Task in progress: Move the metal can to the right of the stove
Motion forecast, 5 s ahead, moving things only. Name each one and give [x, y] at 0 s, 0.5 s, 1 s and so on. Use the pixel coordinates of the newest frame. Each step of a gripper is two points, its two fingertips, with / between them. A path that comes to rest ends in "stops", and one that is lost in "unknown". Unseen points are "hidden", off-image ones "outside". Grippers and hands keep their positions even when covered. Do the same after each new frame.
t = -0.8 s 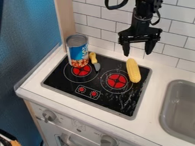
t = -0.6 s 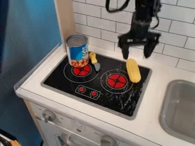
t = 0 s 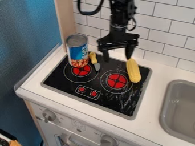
metal can with blue label: [78, 51] [78, 51] [78, 51] [78, 51] [78, 51] [79, 52] [85, 59] [93, 65] [102, 70] [113, 79] [123, 88]
black robot gripper: [107, 62]/[128, 59] [85, 48]/[106, 45] [72, 41]/[92, 37] [59, 34]/[77, 29] [62, 37]/[79, 33] [68, 44]/[85, 40] [73, 54]/[91, 50] [79, 62]/[97, 56] [87, 68]/[103, 59] [97, 76]/[115, 67] [107, 84]/[127, 75]

